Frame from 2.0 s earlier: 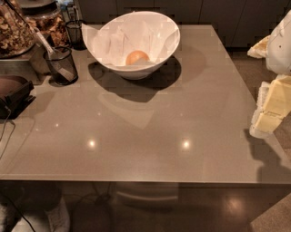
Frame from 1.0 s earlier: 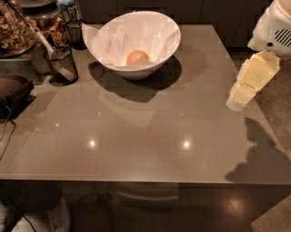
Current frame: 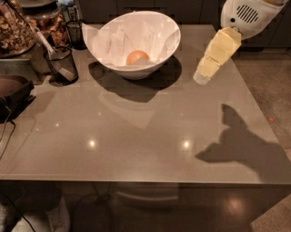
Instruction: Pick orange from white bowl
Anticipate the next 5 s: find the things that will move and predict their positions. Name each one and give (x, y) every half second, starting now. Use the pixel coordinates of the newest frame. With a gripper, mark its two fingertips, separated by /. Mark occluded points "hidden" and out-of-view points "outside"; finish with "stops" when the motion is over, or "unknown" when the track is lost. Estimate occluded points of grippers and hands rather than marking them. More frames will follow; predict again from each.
gripper with yellow fingers: (200, 81)/(224, 32) (172, 67)/(197, 23) (158, 60)/(183, 18) (146, 51)/(172, 12) (132, 41)/(162, 6) (121, 32)/(154, 1) (119, 29)/(149, 0) (118, 35)/(152, 7) (118, 41)/(155, 14) (119, 46)/(157, 20) (120, 50)/(156, 24)

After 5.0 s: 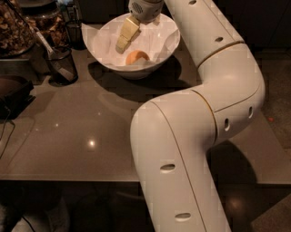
orange: (138, 61) (138, 61) (138, 61) (138, 61) (138, 61) (138, 61) (137, 61) (136, 59) (136, 59) (134, 56) (131, 48)
gripper with yellow fingers: (120, 50)/(156, 24) (125, 54)/(155, 32) (126, 58)/(153, 38) (124, 62)/(151, 42) (122, 66)/(149, 46) (123, 68)/(150, 49) (125, 69)/(151, 53) (129, 69)/(147, 54) (130, 68)/(146, 54) (126, 64)/(143, 50) (124, 56)/(139, 42)

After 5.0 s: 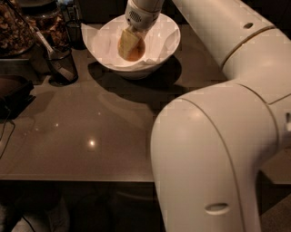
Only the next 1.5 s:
orange: (131, 48) (128, 44) (121, 44) (115, 43)
gripper with yellow fingers: (124, 56)/(139, 42) (121, 55)/(136, 38) (112, 55)/(129, 37) (105, 55)/(124, 36)

